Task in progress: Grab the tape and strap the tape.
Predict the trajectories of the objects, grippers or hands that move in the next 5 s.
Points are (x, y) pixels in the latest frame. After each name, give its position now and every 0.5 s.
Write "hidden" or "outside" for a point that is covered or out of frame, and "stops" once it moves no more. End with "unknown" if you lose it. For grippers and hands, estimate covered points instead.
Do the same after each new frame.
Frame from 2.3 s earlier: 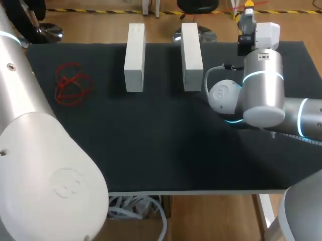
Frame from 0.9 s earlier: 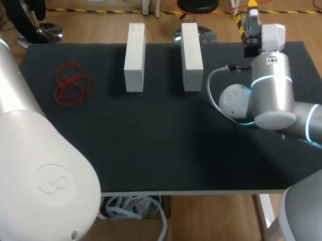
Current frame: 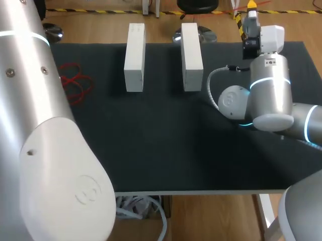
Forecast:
thin red strap loop: (221, 8) (221, 8) (219, 8) (215, 7) (208, 6) (205, 6) (202, 7) (200, 8) (199, 9) (197, 10) (195, 10)
robot's right gripper: (251, 5) (250, 6) (252, 5) (247, 6) outside outside outside outside outside outside outside

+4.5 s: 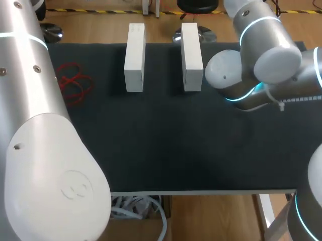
thin red strap loop: (197, 10) (195, 10) (192, 10) (190, 10) hidden hidden hidden hidden hidden hidden hidden

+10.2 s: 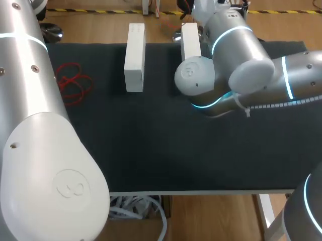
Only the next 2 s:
thin red strap loop: (173, 12) (173, 12) (147, 16) (121, 20) (106, 23)
robot's left gripper: outside outside outside outside (79, 10)

